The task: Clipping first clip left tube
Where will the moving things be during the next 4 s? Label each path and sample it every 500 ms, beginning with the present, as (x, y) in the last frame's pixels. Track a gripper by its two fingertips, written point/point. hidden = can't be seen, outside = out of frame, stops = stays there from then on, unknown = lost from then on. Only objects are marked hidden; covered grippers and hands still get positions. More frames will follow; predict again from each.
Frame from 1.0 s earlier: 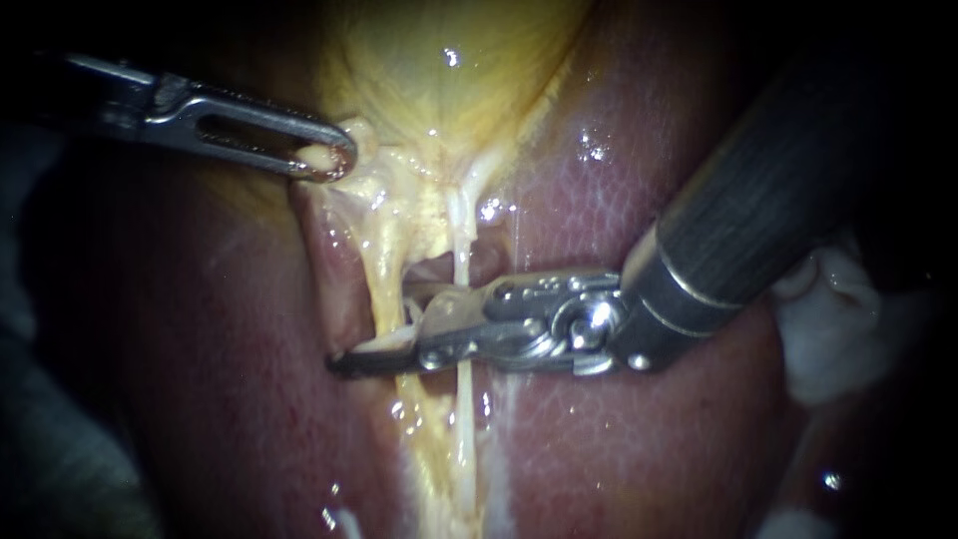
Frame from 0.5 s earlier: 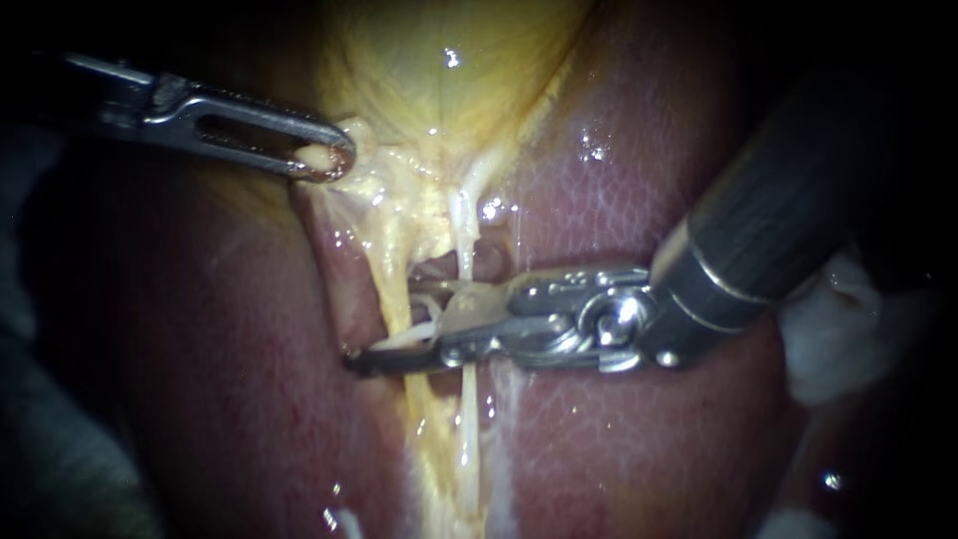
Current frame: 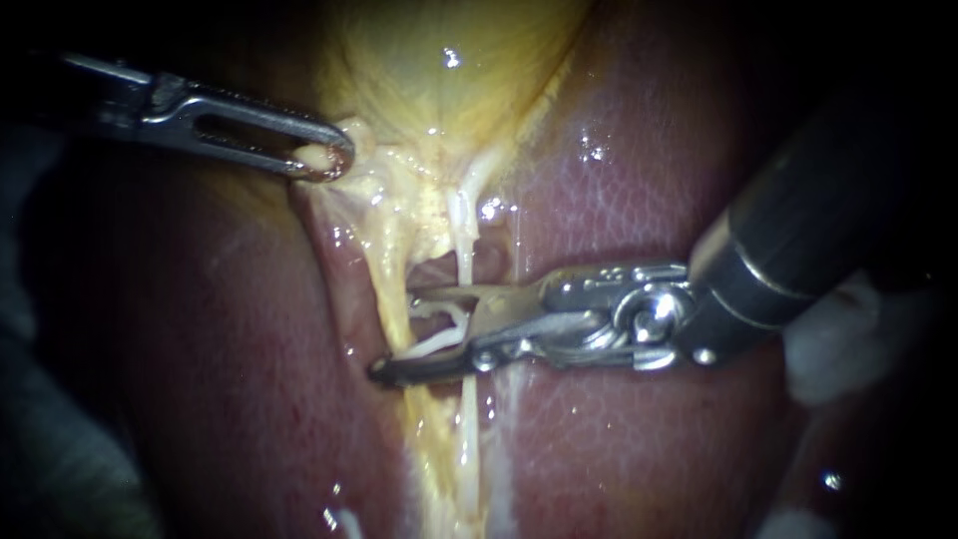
white surgical clip: (430, 326) (430, 337) (422, 357) (417, 372) (412, 383) (408, 395) (411, 405) (404, 422) (398, 429)
right gripper: (368, 373)/(395, 302) (365, 386)/(391, 317) (357, 405)/(379, 343) (355, 420)/(372, 362) (356, 433)/(364, 377) (356, 445)/(355, 391) (361, 454)/(356, 401) (356, 474)/(350, 420) (346, 473)/(344, 434)

